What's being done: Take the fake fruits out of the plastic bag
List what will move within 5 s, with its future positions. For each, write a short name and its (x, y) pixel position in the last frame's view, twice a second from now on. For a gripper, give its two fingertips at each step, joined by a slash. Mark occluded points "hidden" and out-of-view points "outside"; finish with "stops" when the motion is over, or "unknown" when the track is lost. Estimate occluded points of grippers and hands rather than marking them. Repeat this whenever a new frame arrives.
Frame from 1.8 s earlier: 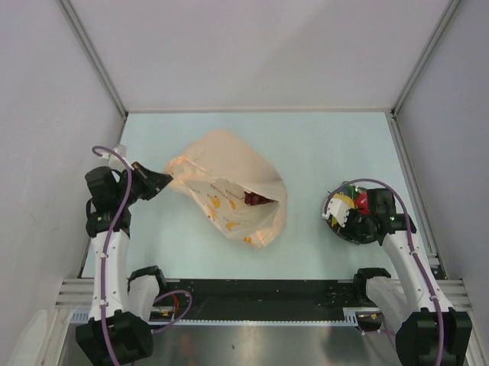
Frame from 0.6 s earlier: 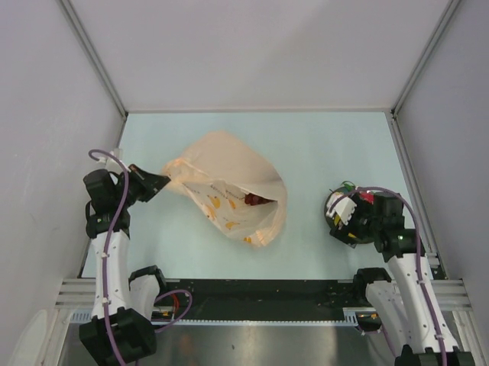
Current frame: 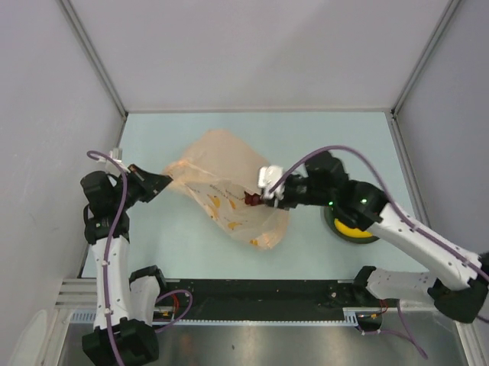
translucent peach plastic bag: (231, 188) (231, 186) (230, 190) (224, 178) (215, 146) (222, 154) (230, 179) stops
robot's left gripper: (171, 177)/(171, 177) (170, 171)/(170, 171) (174, 186)/(174, 186) (175, 191)/(175, 191) (152, 99)/(152, 99) (175, 180)/(175, 180) stops
robot's right gripper: (261, 197)/(262, 183) (237, 218)/(236, 214) (232, 228)/(232, 224) (233, 197)/(232, 191) (245, 113)/(247, 104) (267, 200)/(266, 193) (250, 195)/(249, 189) (239, 196)/(237, 190) (237, 192)/(234, 188) (240, 200)/(236, 196) (239, 190)/(236, 188)

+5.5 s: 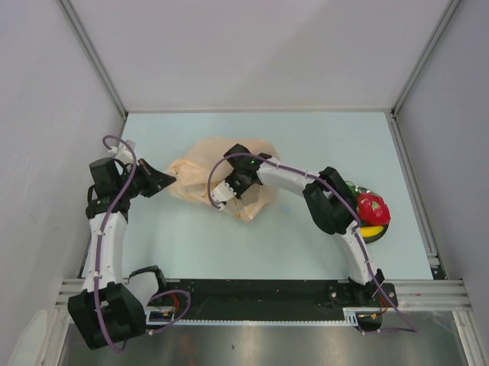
dark red grape bunch: hidden (241, 188) (275, 194) (359, 190) (357, 183) (351, 175) (352, 178) (353, 182) (353, 191) (357, 209) (363, 226)
robot's left gripper: (174, 178)/(174, 178) (175, 168)/(175, 168) (175, 167)/(175, 167) (175, 169)/(175, 169) stops
robot's right gripper: (236, 182)/(236, 182) (224, 171)/(224, 171) (275, 161)/(275, 161) (351, 164)/(351, 164) (354, 154)/(354, 154) (354, 149)/(354, 149) (354, 151)/(354, 151) (354, 155)/(354, 155) (353, 172)/(353, 172) (354, 188)/(354, 188) (347, 211)/(359, 203)

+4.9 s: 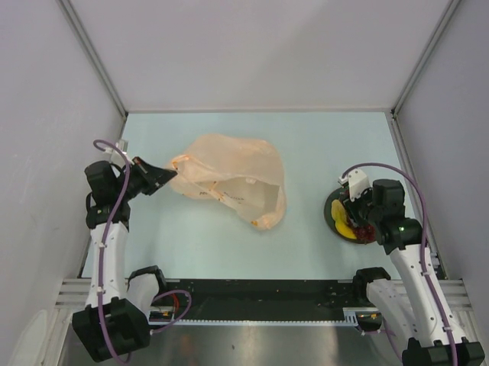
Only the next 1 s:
dark red grape bunch: (364, 226) (361, 221) (358, 217)
robot's left gripper: (175, 172)/(175, 172) (176, 174)/(176, 174) (154, 158)/(172, 152)
robot's right gripper: (347, 210)/(358, 203) (339, 190)/(362, 176) (302, 174)/(324, 155)

